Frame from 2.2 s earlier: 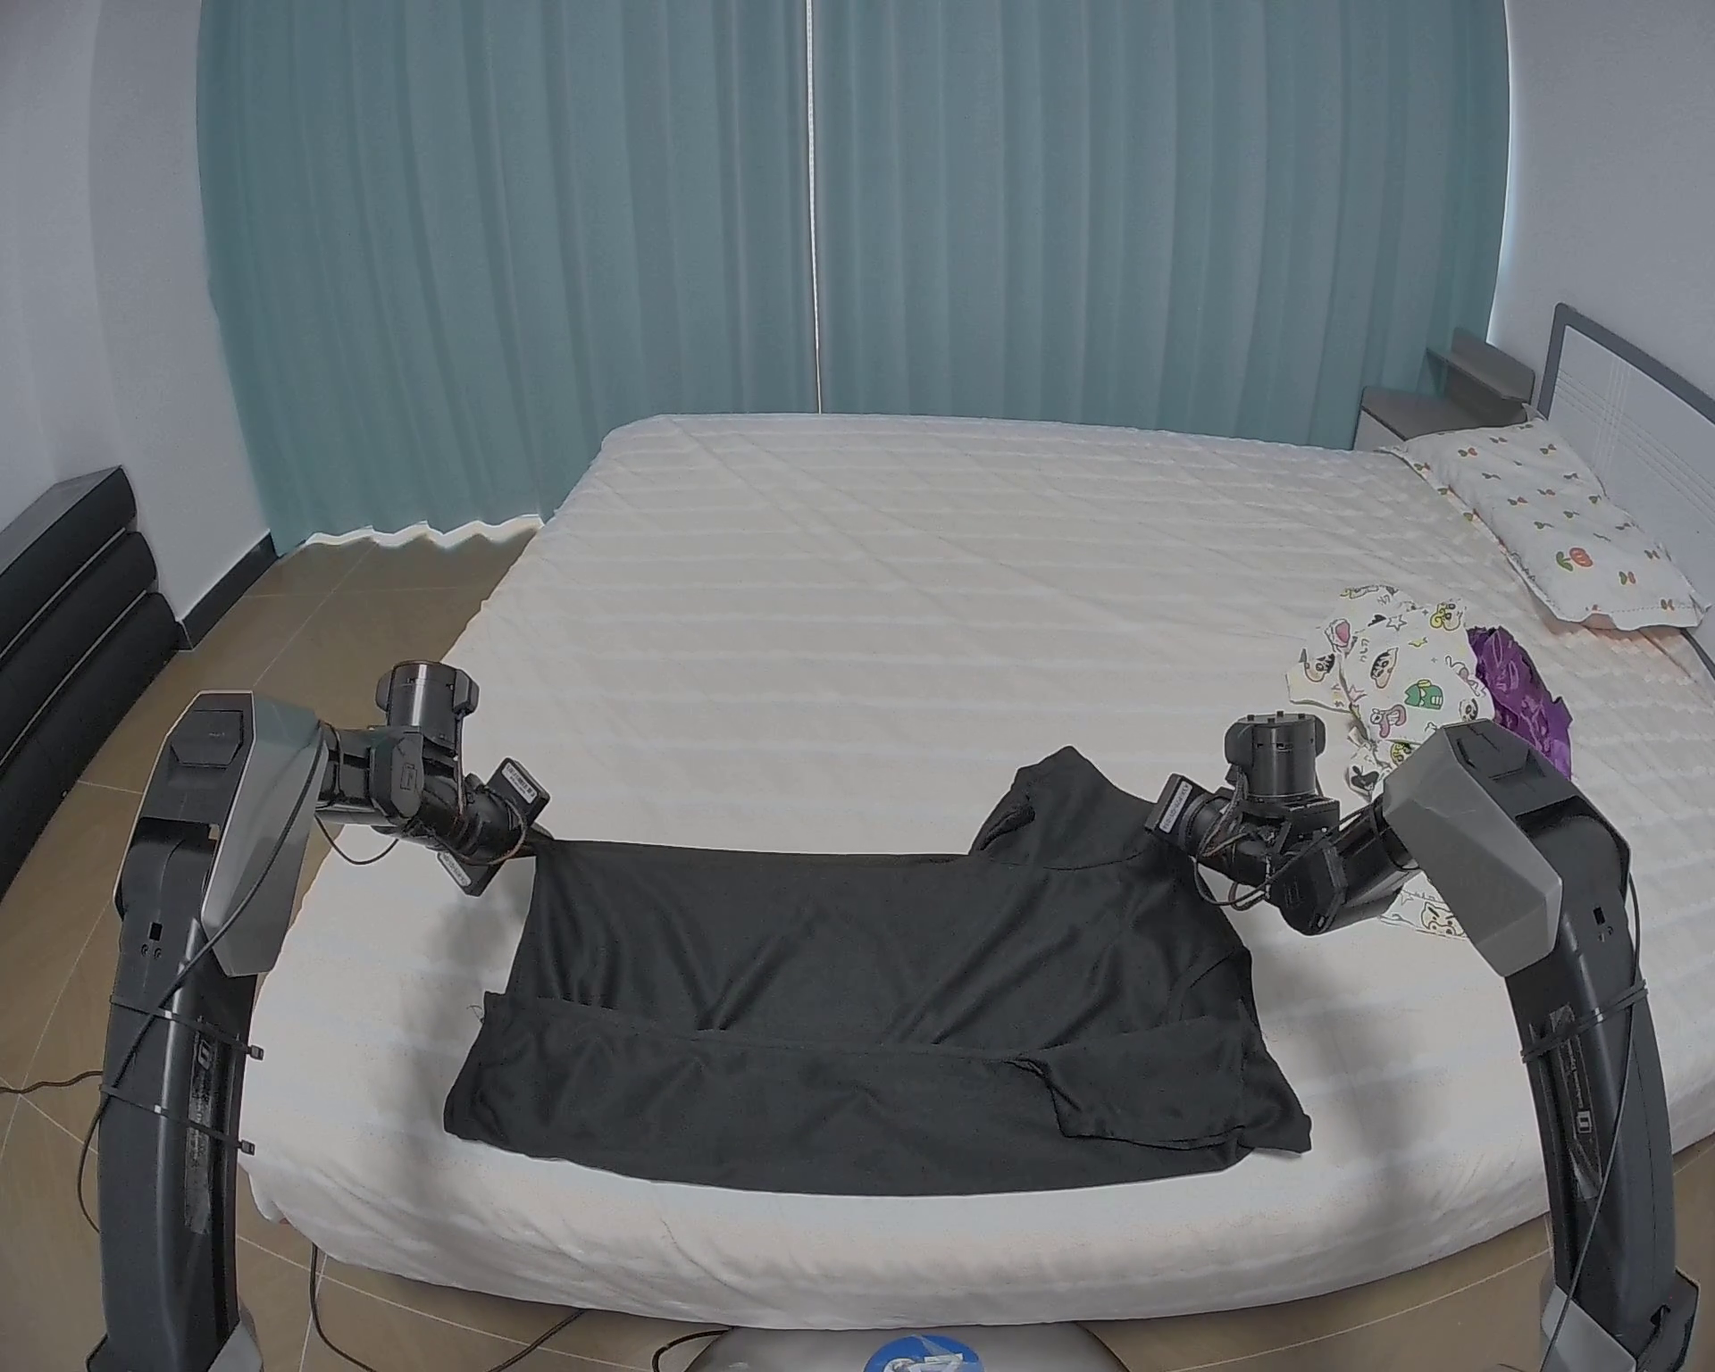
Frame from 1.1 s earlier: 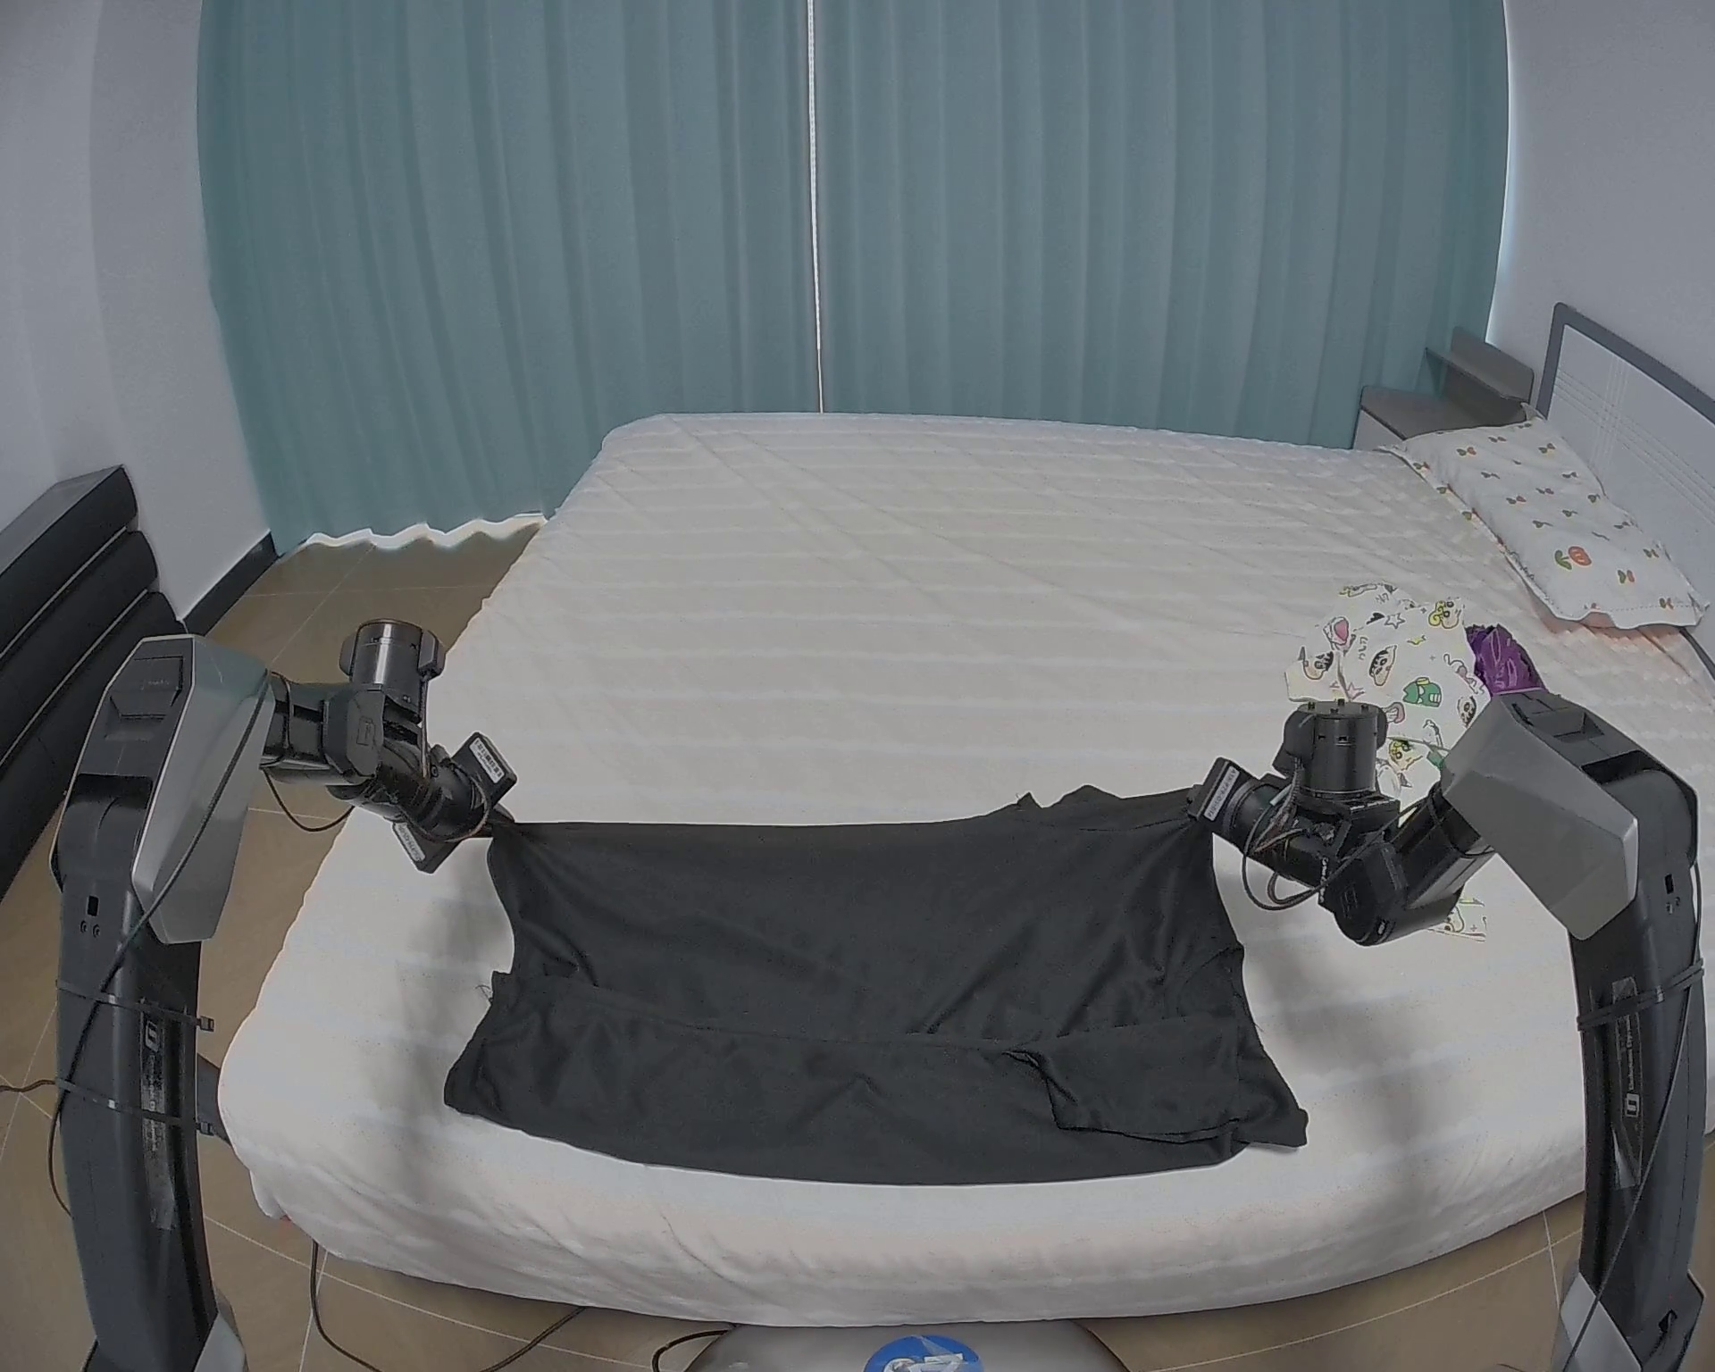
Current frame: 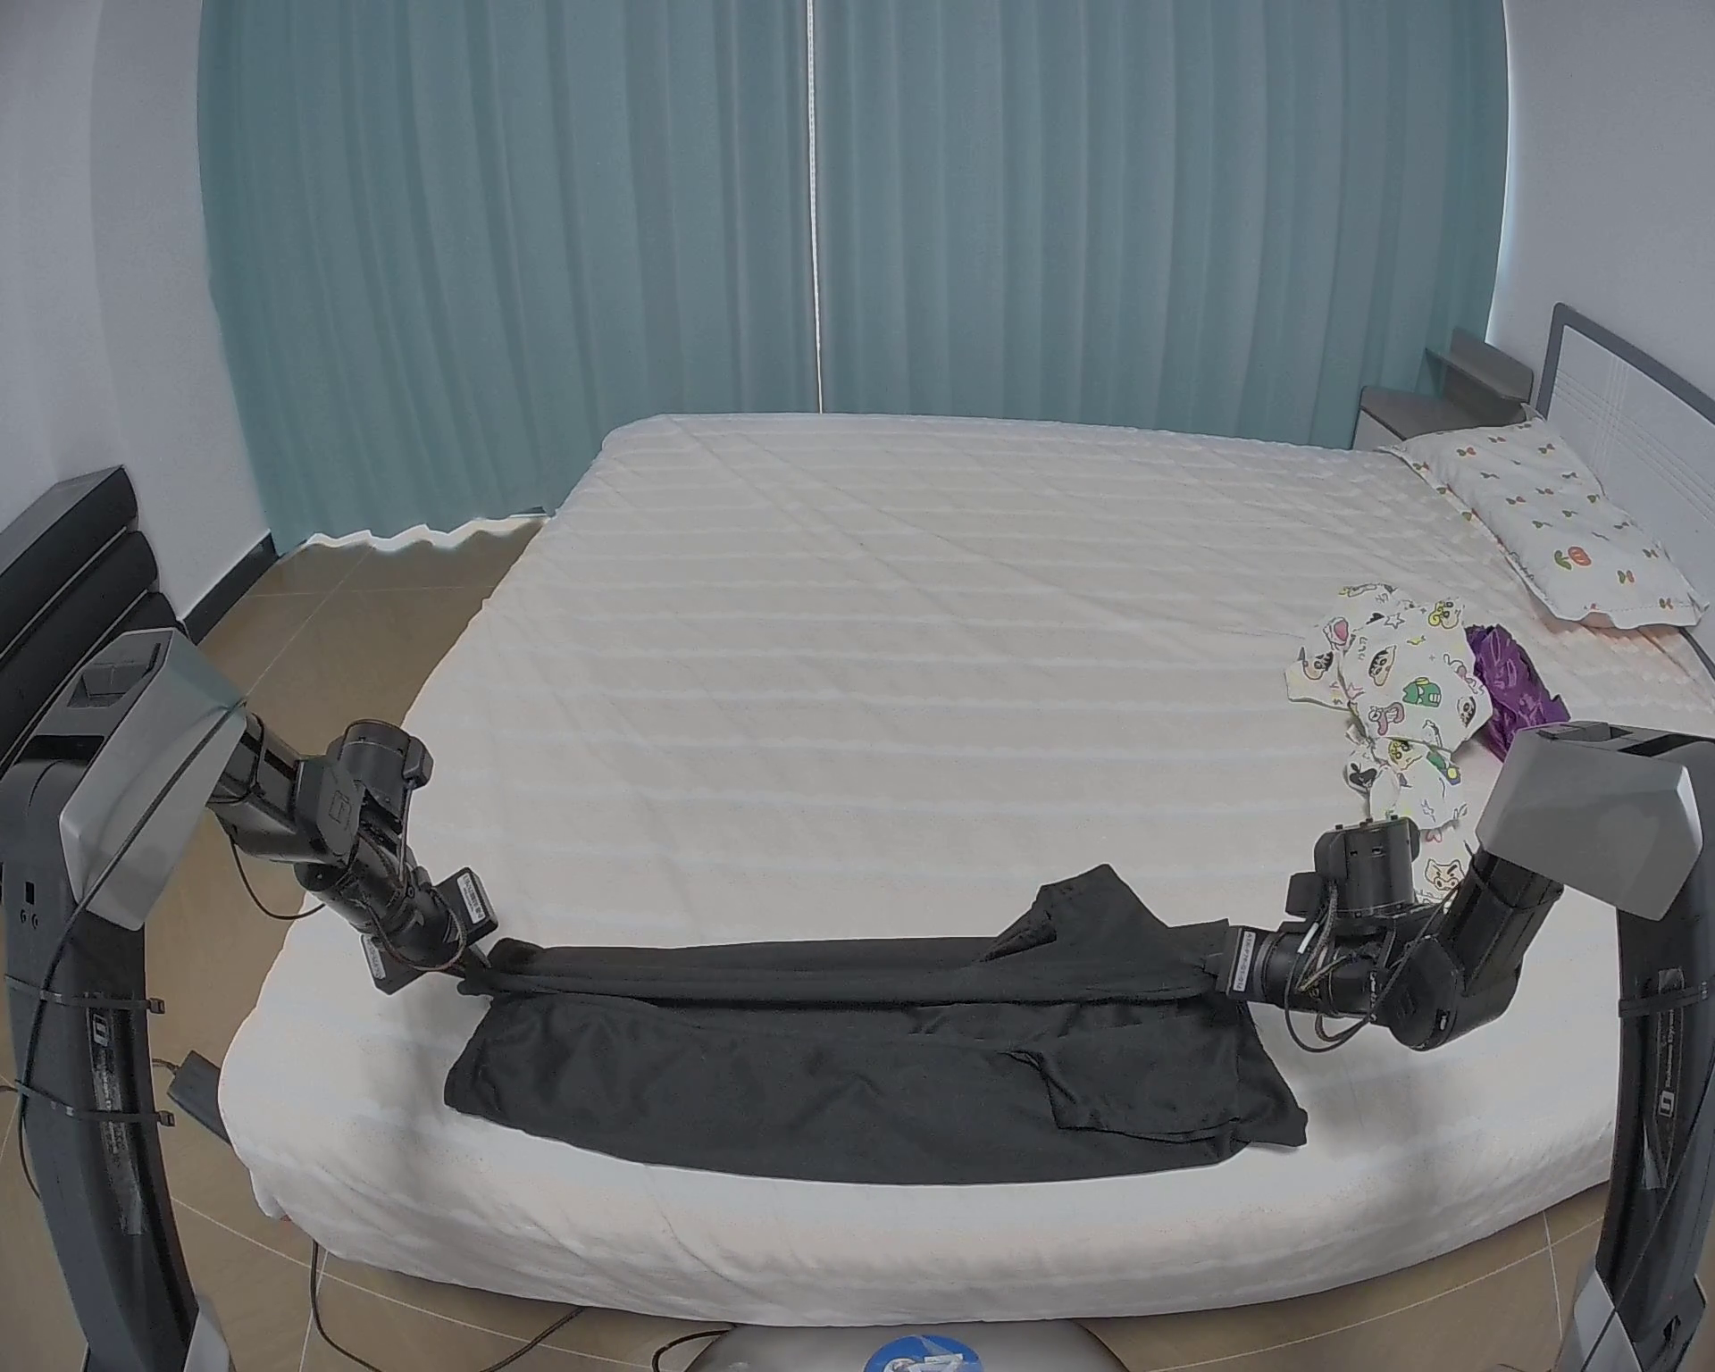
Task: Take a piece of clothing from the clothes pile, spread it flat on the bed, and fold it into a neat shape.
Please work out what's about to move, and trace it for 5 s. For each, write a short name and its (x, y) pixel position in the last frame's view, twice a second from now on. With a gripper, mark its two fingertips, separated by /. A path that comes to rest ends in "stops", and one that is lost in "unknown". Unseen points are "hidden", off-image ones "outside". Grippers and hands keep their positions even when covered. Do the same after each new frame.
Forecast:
robot's left gripper: (479, 973)/(485, 969) (468, 1002)/(478, 998) (422, 1030)/(516, 982) (417, 986)/(466, 878) (397, 979)/(450, 877) (400, 980)/(454, 877) (402, 988)/(461, 890) (406, 999)/(468, 904) (436, 1035)/(505, 943) (456, 1053)/(531, 967) (488, 1015)/(492, 1010)
robot's right gripper: (1216, 958)/(1220, 959) (1213, 995)/(1225, 997) (1184, 926)/(1270, 949) (1135, 901)/(1217, 935) (1118, 937)/(1166, 956) (1168, 960)/(1173, 961) (1204, 993)/(1208, 994) (1171, 960)/(1253, 997) (1187, 932)/(1257, 1014) (1187, 951)/(1257, 1034) (1169, 970)/(1241, 1051)

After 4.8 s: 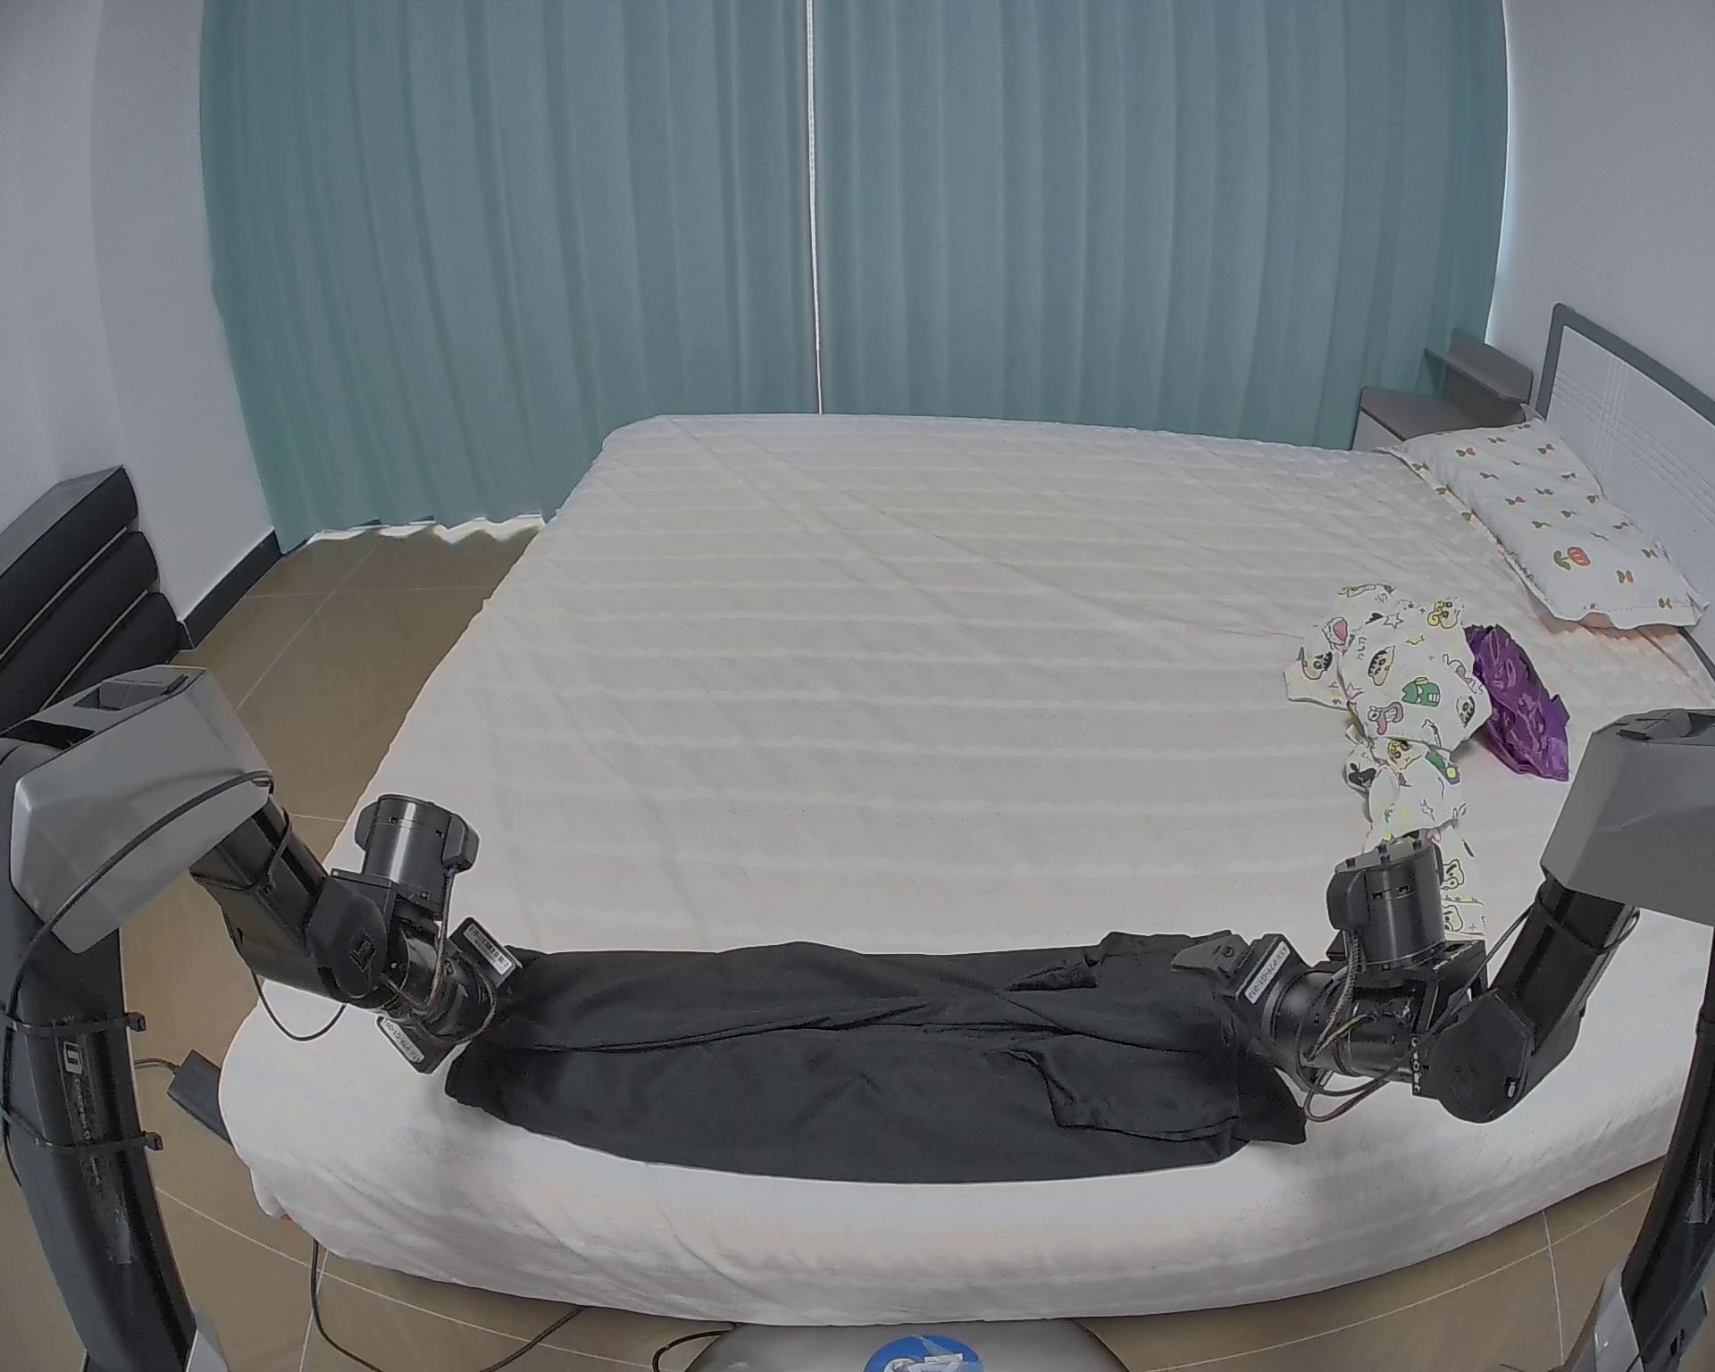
black T-shirt: (882, 1053) (882, 1053) (882, 1053) (882, 1053) (881, 1052) (879, 1051) (879, 1050) (879, 1050) (875, 1043) (872, 1035) (866, 1009)
robot's left gripper: (483, 1022)/(502, 1002) (482, 1002)/(486, 997) (482, 990)/(487, 985) (479, 974)/(484, 969) (475, 915)/(479, 909) (475, 911)/(479, 905) (475, 915)/(479, 910) (474, 911)/(478, 906) (471, 886)/(475, 881) (449, 865)/(453, 859) (444, 816)/(448, 811)
robot's right gripper: (1180, 958)/(1251, 1040) (1151, 960)/(1221, 1046) (1151, 966)/(1217, 1045) (1179, 1012)/(1183, 1017) (1194, 978)/(1198, 983) (1155, 943)/(1219, 1037) (1162, 972)/(1231, 1063) (1164, 990)/(1206, 1043) (1192, 968)/(1195, 973) (1223, 923)/(1226, 929) (1233, 850)/(1236, 856)

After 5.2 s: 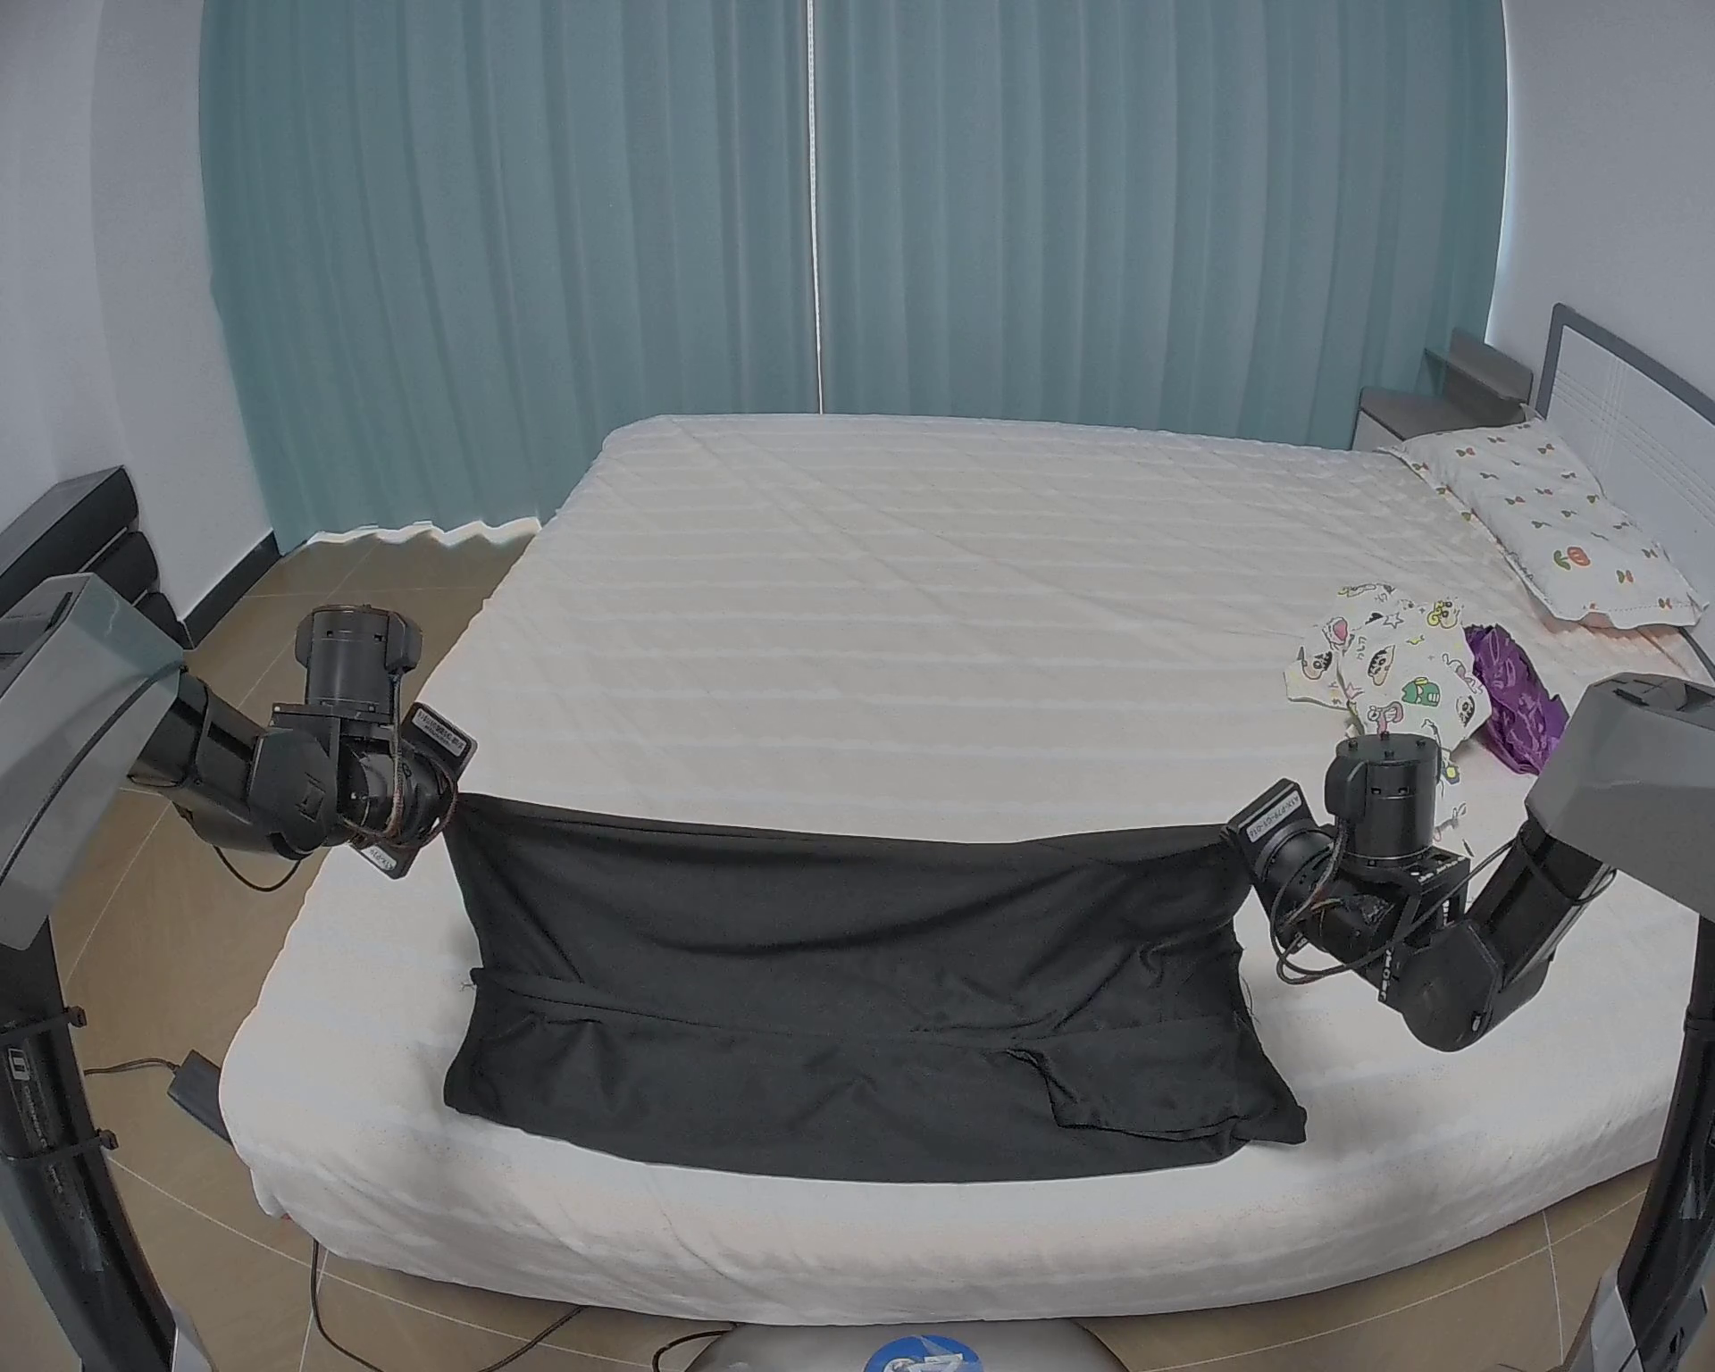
black T-shirt: (863, 994) (871, 1041) (874, 1049) (876, 1053) (876, 1053) (876, 1053) (877, 1053) (879, 1053) (877, 1050) (874, 1025) (878, 1009)
robot's left gripper: (447, 791)/(451, 785) (458, 914)/(462, 909) (458, 971)/(463, 966) (431, 1037)/(491, 990) (412, 1019)/(502, 956) (443, 985)/(539, 989) (467, 999)/(556, 1009) (523, 1019)/(529, 1019) (507, 1004)/(514, 1004) (498, 991)/(505, 991) (517, 959)/(525, 959)
robot's right gripper: (1235, 825)/(1238, 830) (1228, 960)/(1232, 965) (1222, 1010)/(1226, 1014) (1200, 1016)/(1237, 1046) (1241, 993)/(1309, 1066) (1263, 1040)/(1324, 1106) (1251, 1079)/(1315, 1140) stops

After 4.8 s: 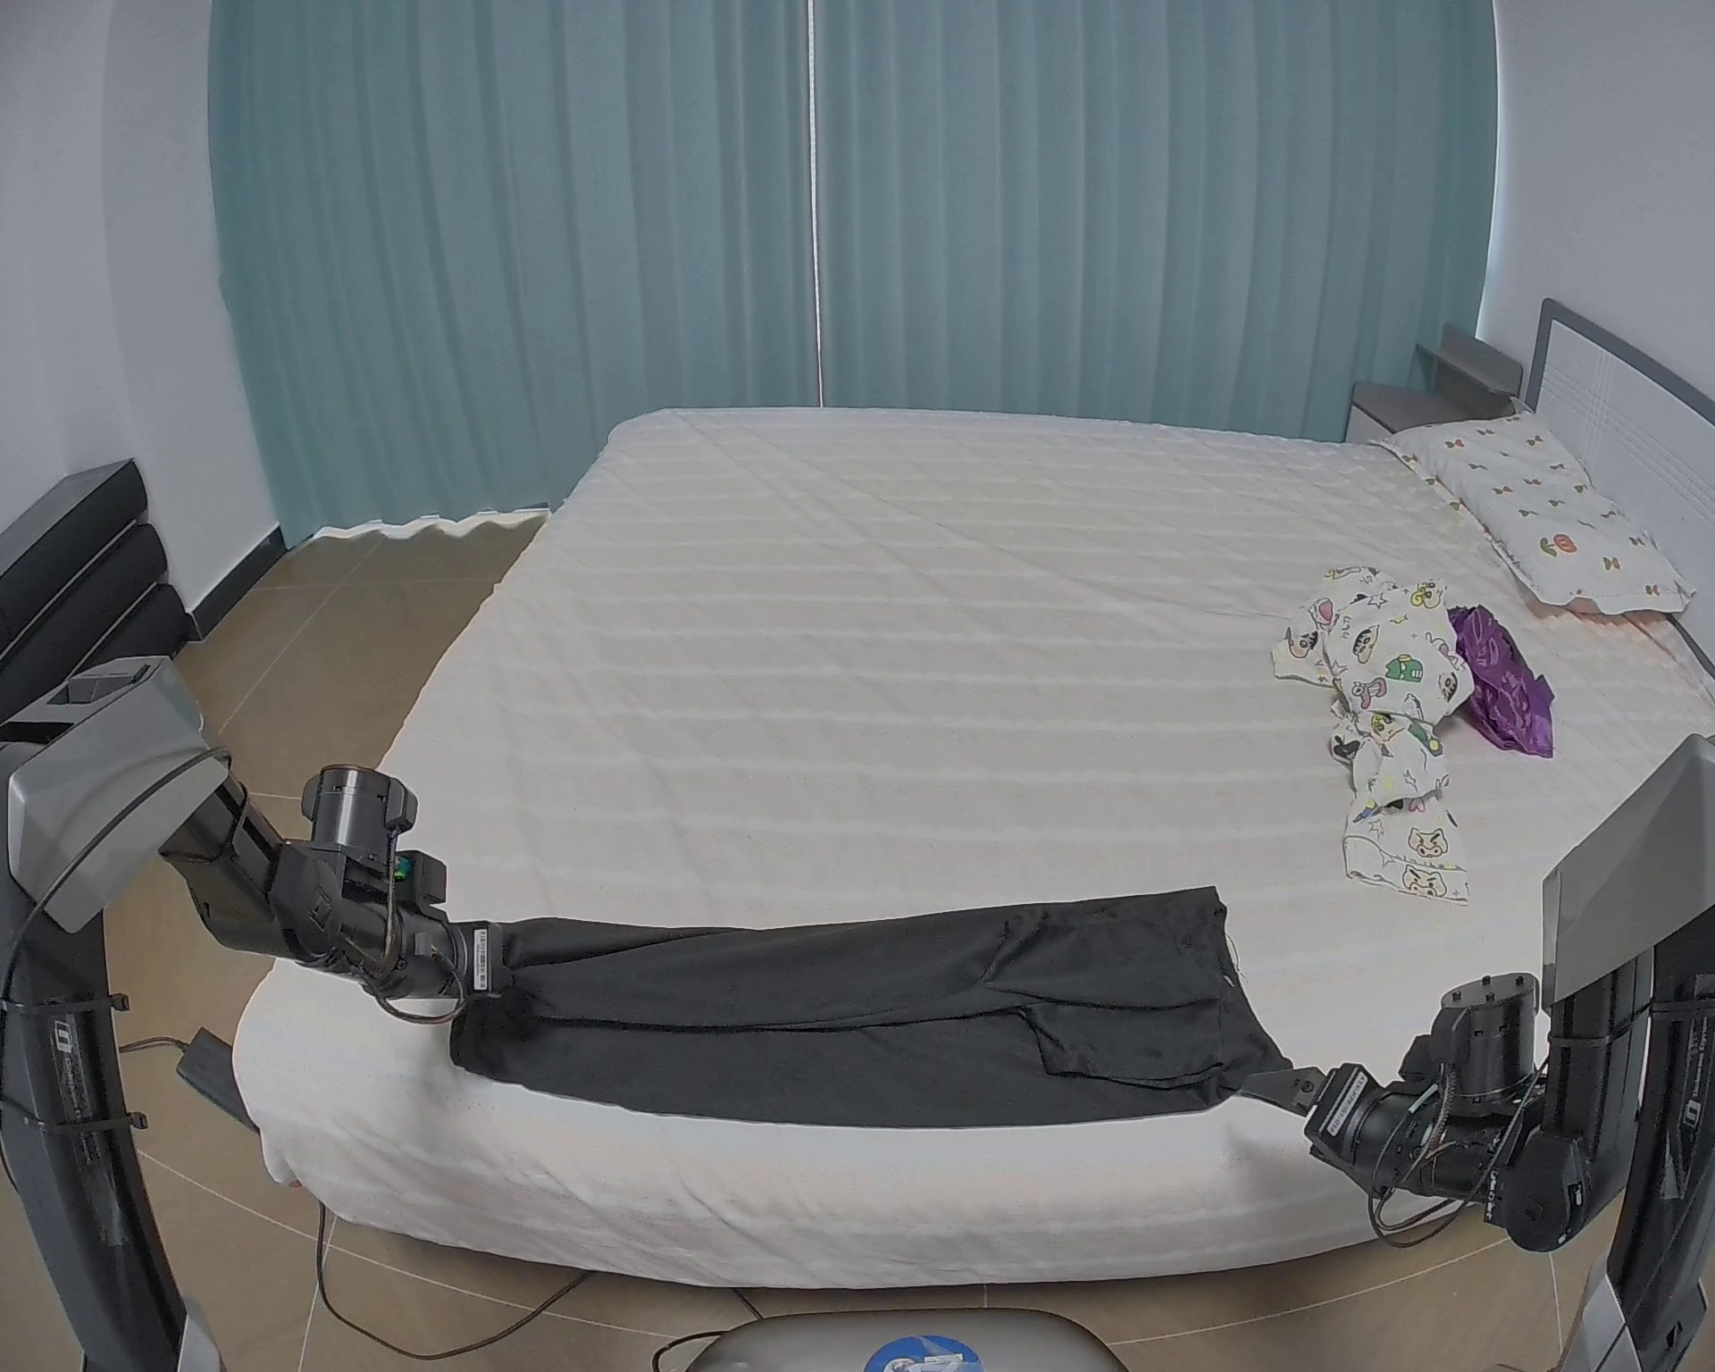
black T-shirt: (874, 1010) (884, 1008) (862, 1011) (840, 1015) (817, 1018) (817, 1011) (817, 1004) (777, 1009) (737, 1016) stops
robot's left gripper: (505, 973)/(512, 973) (569, 942)/(576, 941) (619, 939)/(628, 938) (657, 939)/(666, 938) (659, 937)/(668, 936) (670, 927)/(679, 926) (707, 930)/(716, 929) (773, 926)/(782, 925) (829, 924)/(838, 923) (789, 956)/(918, 934) (690, 986)/(811, 937)

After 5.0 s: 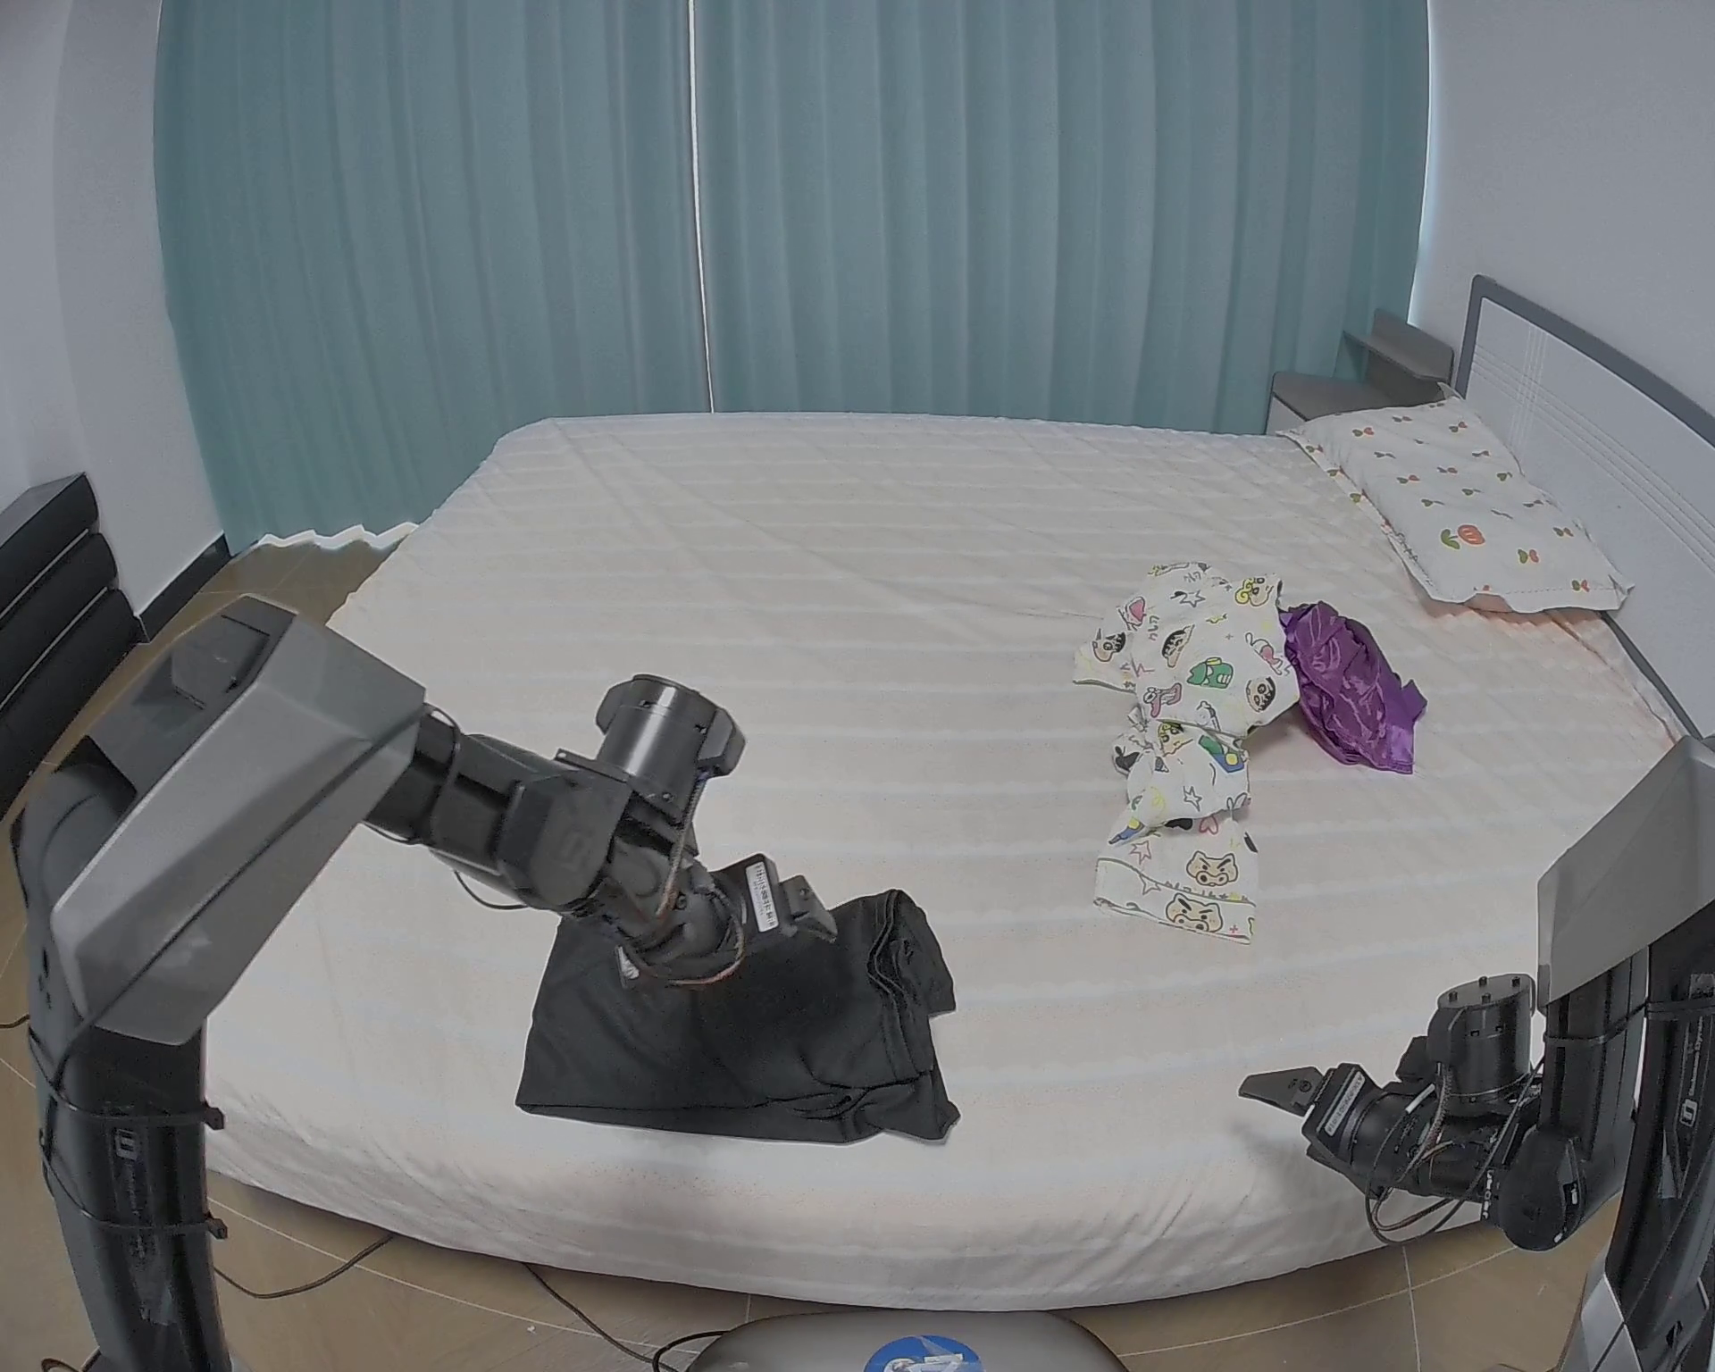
black T-shirt: (740, 1021) (819, 1022) (898, 1023) (949, 1030) (975, 1034) stops
robot's left gripper: (690, 986)/(811, 937) (508, 1009)/(587, 927) (466, 1003)/(535, 917) (468, 1014)/(536, 930) stops
robot's right gripper: (1249, 1079)/(1313, 1142) (1191, 1036)/(1258, 1094) (1102, 996)/(1182, 1045) (1075, 983)/(1169, 1011) (1102, 1003)/(1197, 1028) (1183, 1050)/(1189, 1051) (1158, 1067)/(1239, 1083) (1140, 934)/(1231, 967) (1132, 926)/(1153, 935) (1160, 915)/(1164, 919) (1146, 909)/(1205, 952)

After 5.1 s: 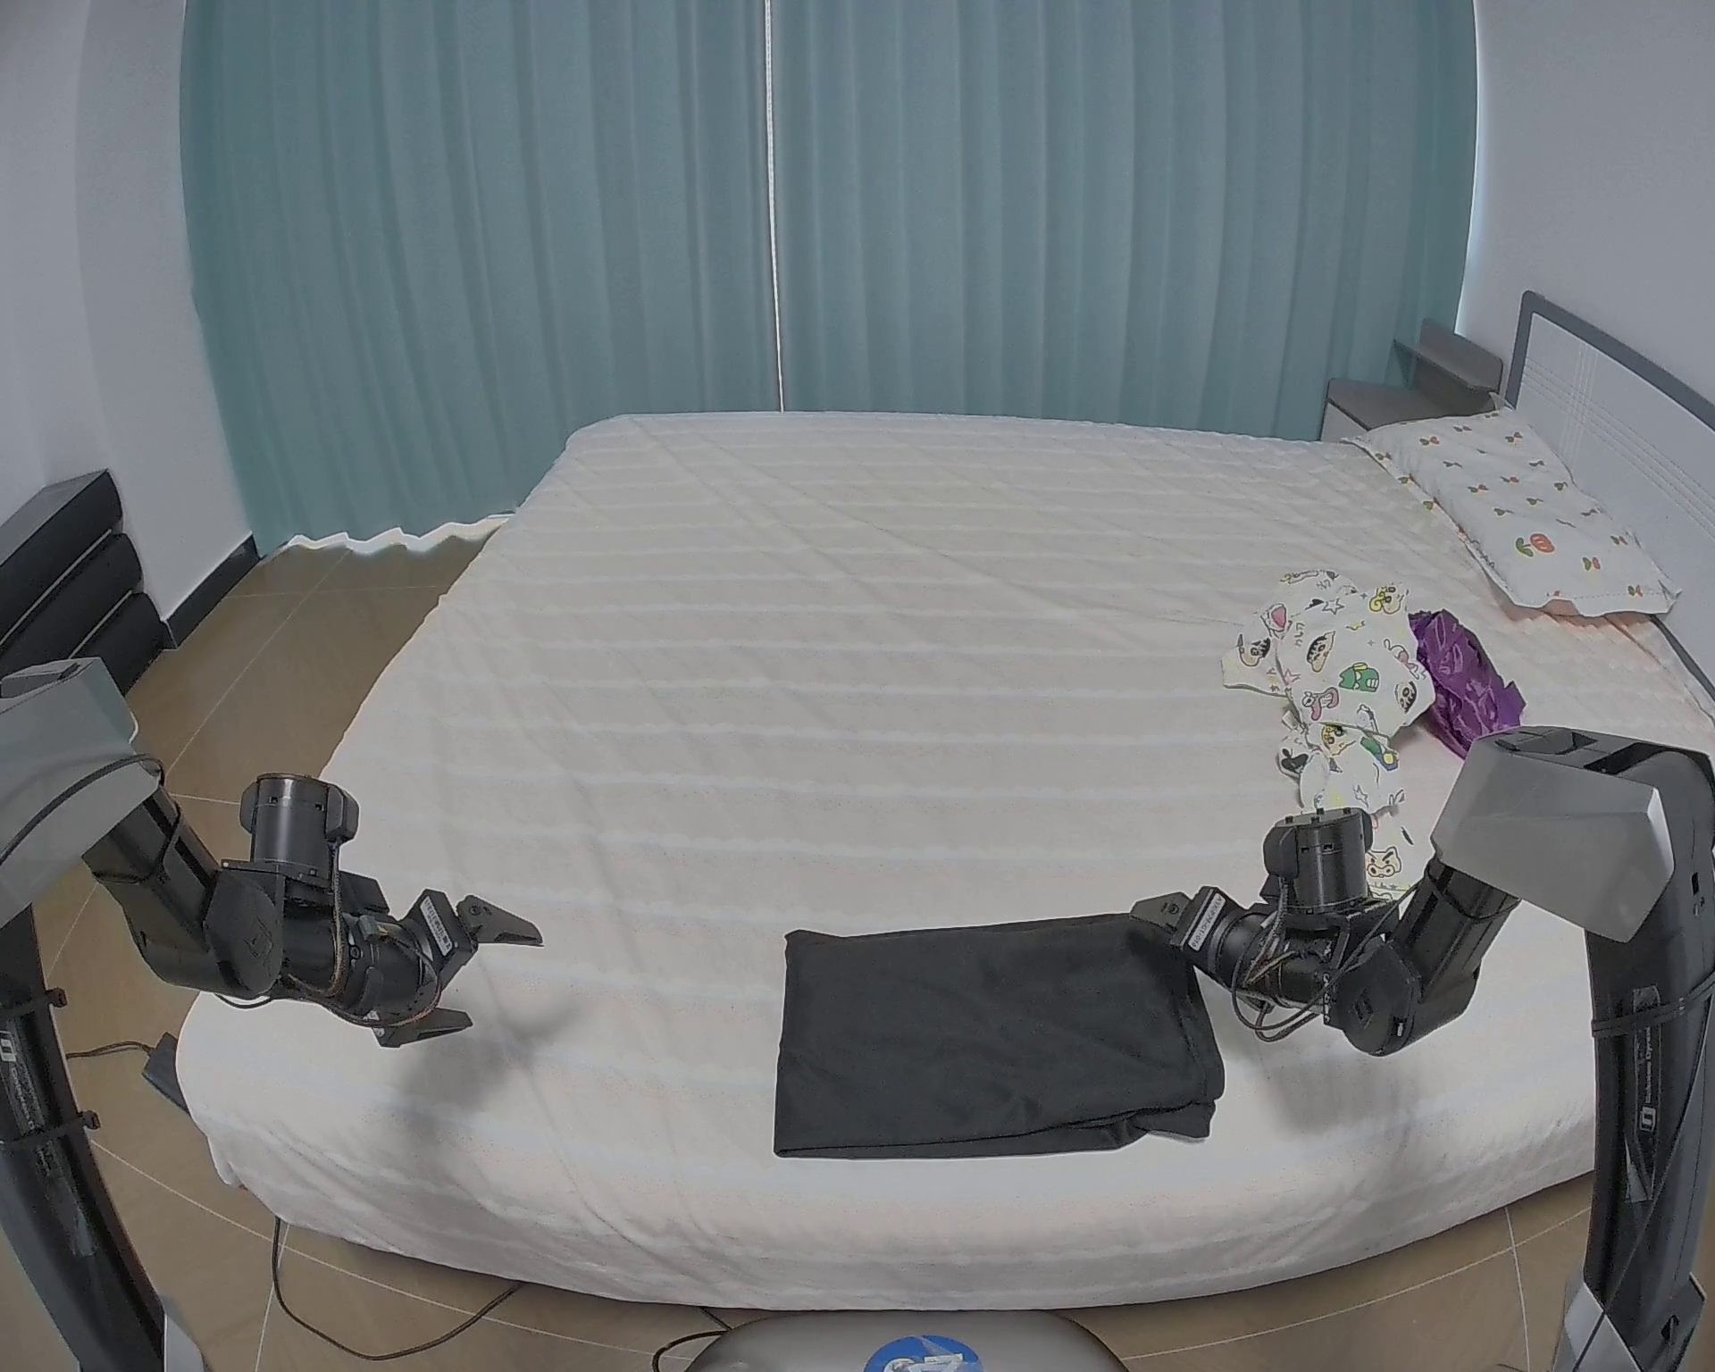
robot's right gripper: (1142, 901)/(1215, 958) (1134, 987)/(1216, 1024) (1162, 1039)/(1216, 1057) (1217, 1071)/(1222, 1072) (1171, 1030)/(1250, 1049) (1121, 1010)/(1202, 1025) (1092, 1030)/(1167, 1033) (1063, 1035)/(1135, 1035) (1100, 1036)/(1108, 1037) (1140, 1034)/(1147, 1036) (1139, 1033)/(1145, 1034)

